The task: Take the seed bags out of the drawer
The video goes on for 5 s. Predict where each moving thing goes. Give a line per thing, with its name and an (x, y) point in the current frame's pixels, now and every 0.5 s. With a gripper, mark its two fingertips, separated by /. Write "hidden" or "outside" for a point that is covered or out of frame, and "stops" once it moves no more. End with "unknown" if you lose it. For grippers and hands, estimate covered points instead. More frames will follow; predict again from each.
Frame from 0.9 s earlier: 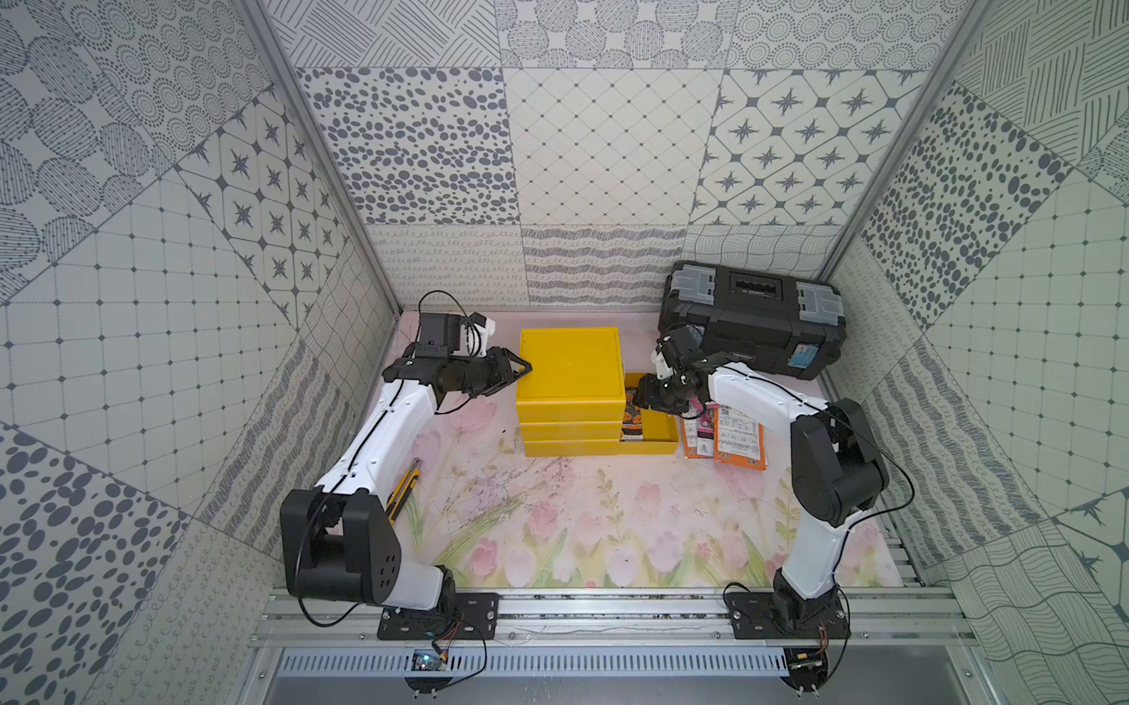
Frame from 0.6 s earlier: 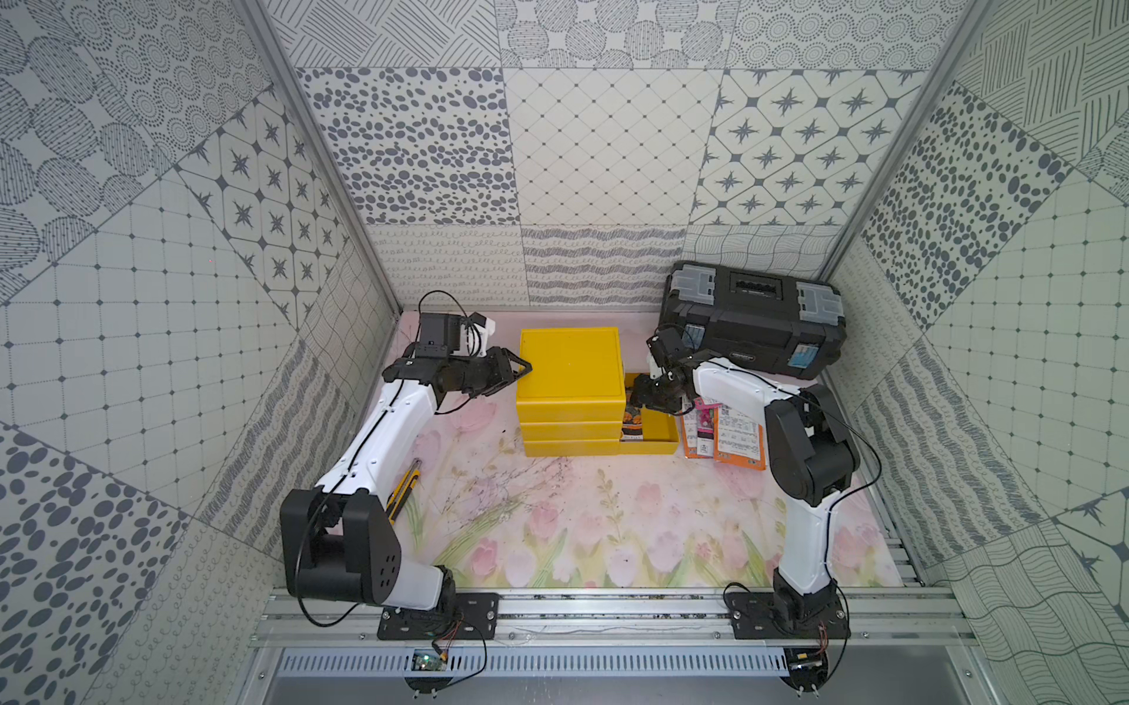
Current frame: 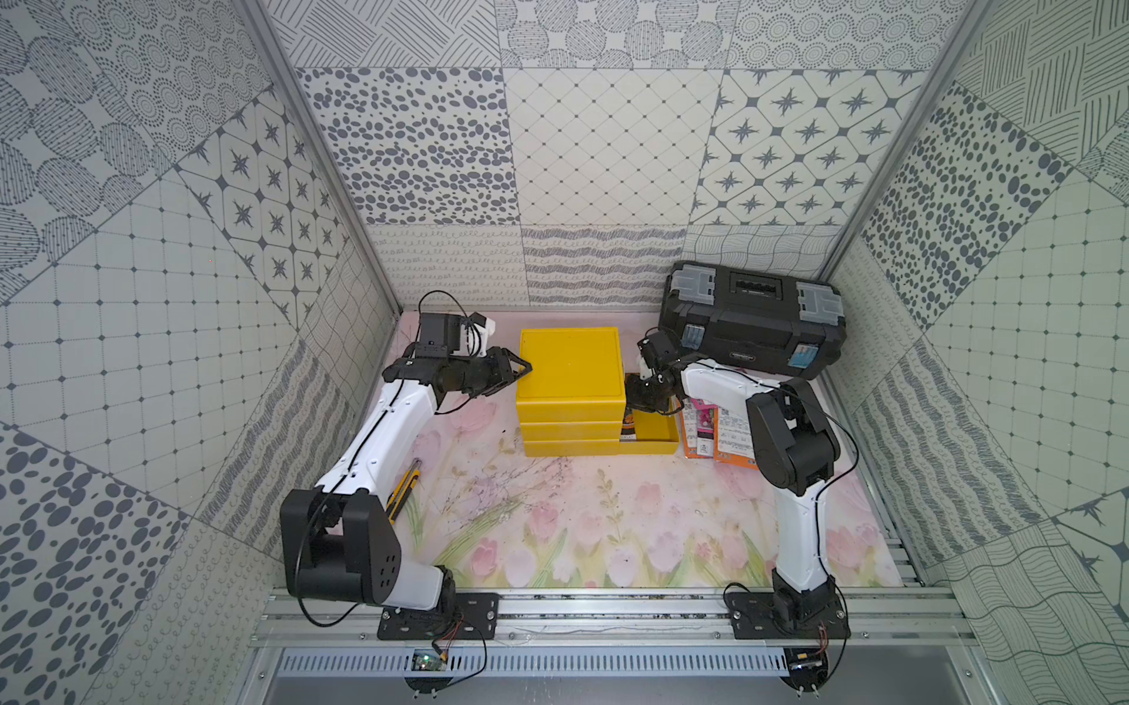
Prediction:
yellow drawer: (624, 414) (624, 414) (624, 414) (624, 414) (624, 414) (624, 414) (603, 414) (571, 414) stops
dark seed bag with orange flowers: (614, 409) (617, 407) (654, 398) (709, 406) (734, 432) (731, 441) stops
left gripper: (531, 365)/(527, 372) (531, 365)/(527, 372) (531, 365)/(527, 372) (531, 365)/(527, 372) (531, 365)/(527, 372) (531, 365)/(527, 372) (531, 365)/(527, 372) (531, 365)/(527, 372) (519, 365)/(516, 379) (492, 375)/(491, 406) (489, 419)/(493, 447)
right gripper: (626, 402)/(628, 386) (630, 393)/(632, 384) (672, 374)/(672, 367) (729, 386)/(730, 378) (751, 409)/(755, 400) (702, 413)/(707, 403) (656, 413)/(661, 406) (624, 412)/(628, 405) (648, 404)/(651, 391) (713, 402)/(710, 369) (716, 430)/(717, 399)

